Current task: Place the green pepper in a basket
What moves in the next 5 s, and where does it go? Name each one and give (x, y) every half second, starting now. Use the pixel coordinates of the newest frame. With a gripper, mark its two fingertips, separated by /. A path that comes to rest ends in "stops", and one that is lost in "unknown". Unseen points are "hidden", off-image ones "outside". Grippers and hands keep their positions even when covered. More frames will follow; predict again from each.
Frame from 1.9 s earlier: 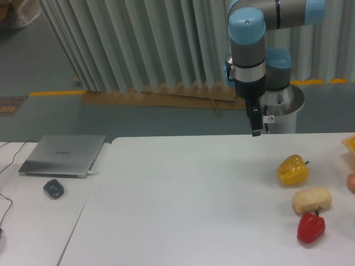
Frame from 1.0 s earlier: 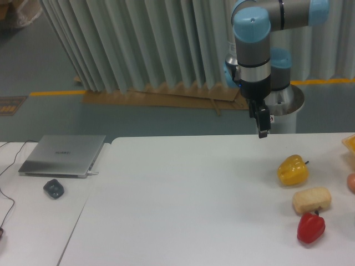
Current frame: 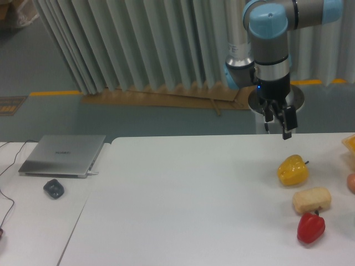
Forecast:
gripper: (287, 136)/(271, 122) (297, 141)/(274, 129) (315, 142)/(289, 131) (344, 152)/(314, 142) outside/(335, 157) outside/(335, 176) outside/(346, 190) outside/(344, 194) outside/(354, 198) outside outside

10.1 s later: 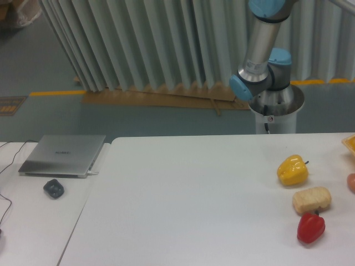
gripper: outside outside outside outside outside outside outside outside (352, 159)/(342, 136) (334, 153)/(326, 131) (326, 148)/(320, 126)

